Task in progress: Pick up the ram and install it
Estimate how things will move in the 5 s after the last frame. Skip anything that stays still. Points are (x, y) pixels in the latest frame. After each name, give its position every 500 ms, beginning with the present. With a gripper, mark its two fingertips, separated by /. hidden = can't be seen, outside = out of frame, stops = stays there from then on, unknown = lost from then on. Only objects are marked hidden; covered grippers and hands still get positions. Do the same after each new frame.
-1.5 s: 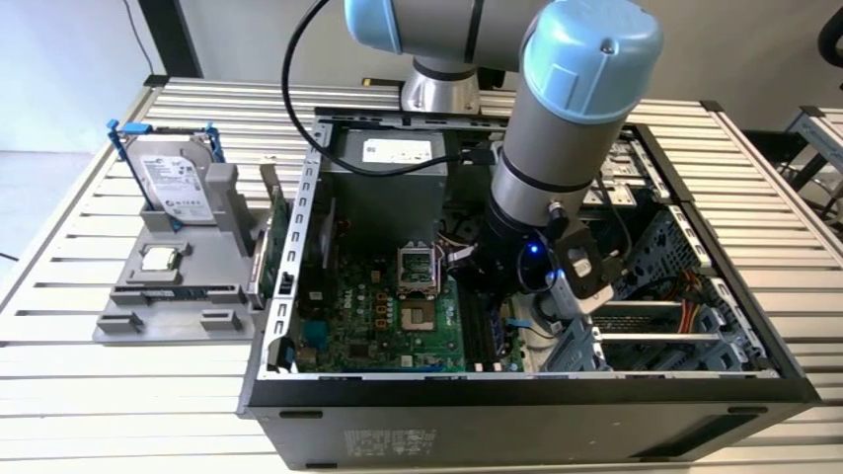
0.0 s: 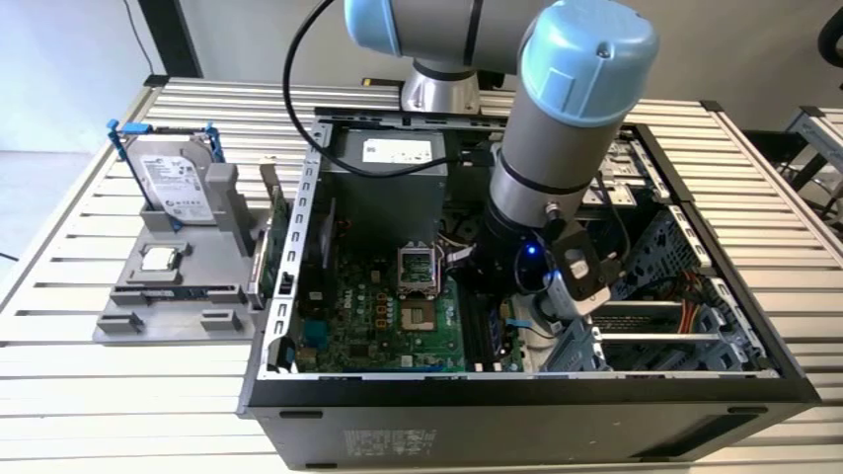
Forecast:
gripper: (490, 305)/(490, 305) (490, 306)/(490, 306) (489, 307)/(489, 307) (489, 308)/(489, 308) (489, 308)/(489, 308) (526, 303)/(455, 302) (528, 298)/(456, 297) (534, 287)/(459, 285) (539, 275)/(462, 273) (543, 268)/(464, 266) (543, 267)/(464, 266)

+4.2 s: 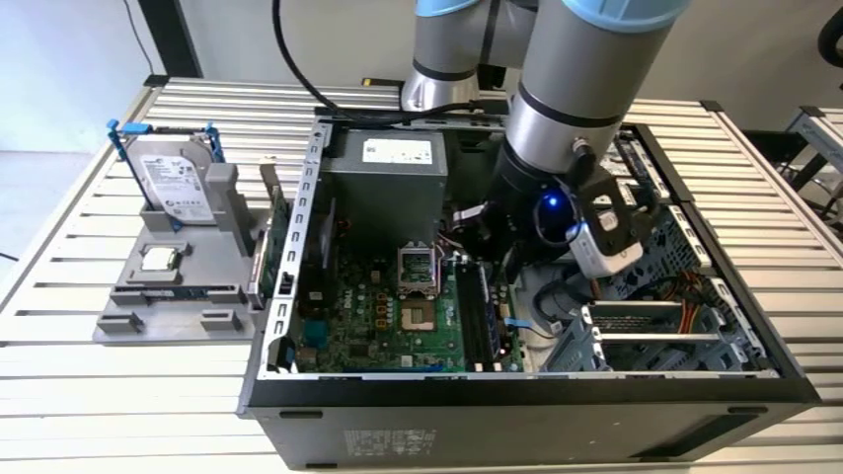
gripper: (542, 270)/(464, 269) (543, 267)/(464, 266) (544, 267)/(465, 265) (544, 266)/(465, 264) (502, 272)/(502, 272) stops

